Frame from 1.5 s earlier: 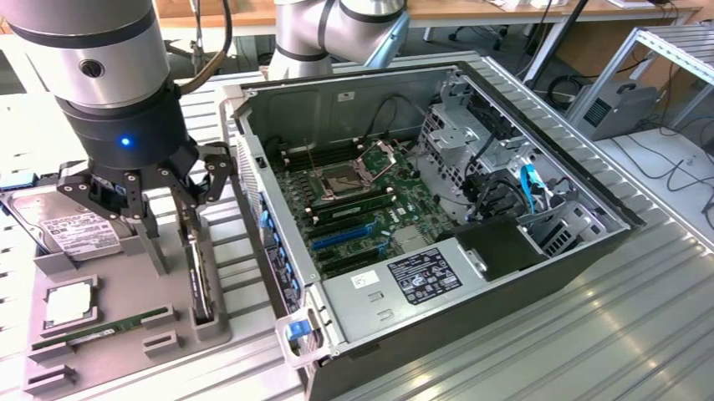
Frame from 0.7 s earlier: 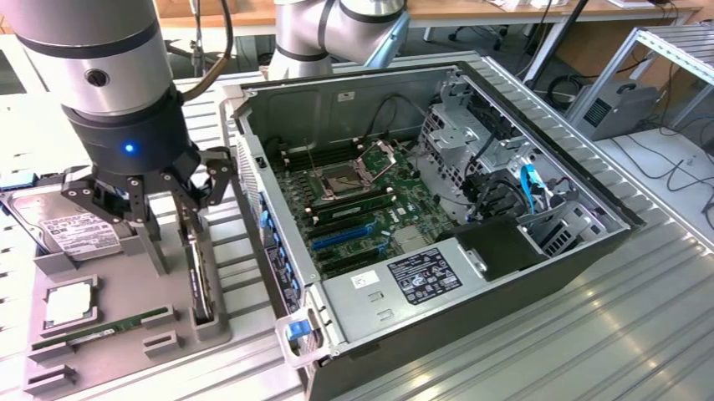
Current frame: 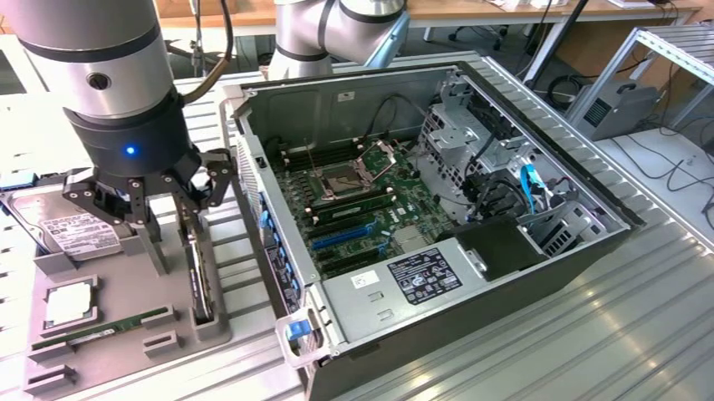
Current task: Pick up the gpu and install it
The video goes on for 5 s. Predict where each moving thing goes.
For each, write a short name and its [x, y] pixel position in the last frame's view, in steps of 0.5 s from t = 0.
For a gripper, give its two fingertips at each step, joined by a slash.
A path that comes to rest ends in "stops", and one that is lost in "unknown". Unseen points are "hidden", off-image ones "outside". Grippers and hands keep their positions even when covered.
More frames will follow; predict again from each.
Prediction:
gripper: [198, 226]/[160, 234] [200, 229]/[162, 237] [201, 233]/[164, 241] [209, 243]/[174, 251] [210, 245]/[176, 253] [210, 245]/[176, 253] [210, 246]/[177, 253] [211, 248]/[178, 255] [211, 250]/[178, 257] stops

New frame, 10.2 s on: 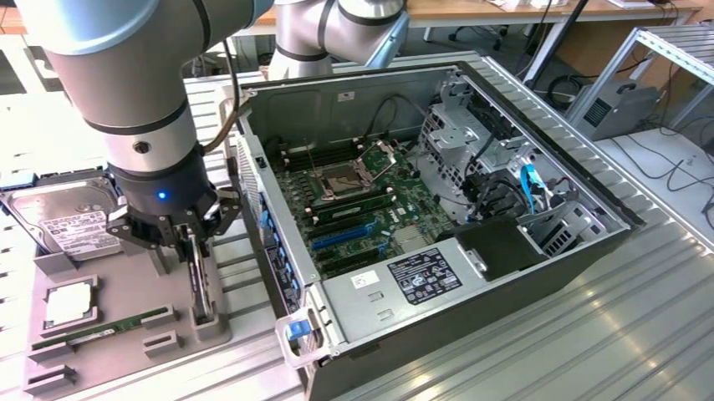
gripper: [205, 250]/[188, 254] [204, 249]/[188, 253] [204, 249]/[187, 253] [204, 248]/[187, 252] [204, 246]/[187, 250] [203, 245]/[186, 248] [202, 242]/[185, 246] [202, 240]/[185, 244] stops

